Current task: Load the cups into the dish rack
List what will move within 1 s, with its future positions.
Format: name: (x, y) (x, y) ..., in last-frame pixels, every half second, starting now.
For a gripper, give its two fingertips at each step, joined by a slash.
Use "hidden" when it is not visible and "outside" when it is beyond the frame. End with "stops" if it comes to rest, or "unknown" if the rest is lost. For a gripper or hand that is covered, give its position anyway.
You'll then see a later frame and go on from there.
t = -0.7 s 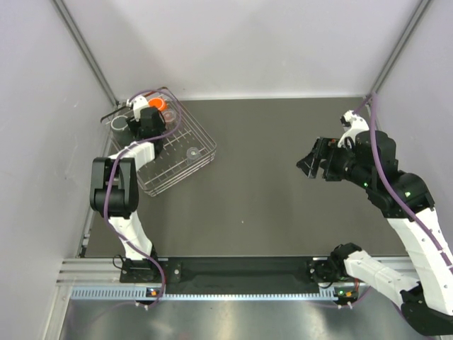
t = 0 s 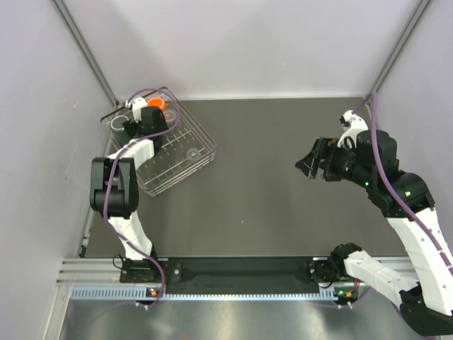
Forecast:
robot's left gripper: (136, 136)/(155, 126) (126, 122)/(146, 108) (161, 140)/(181, 130)
robot's right gripper: (298, 163)/(319, 163) (291, 165)/(310, 164) (281, 163)/(303, 165)

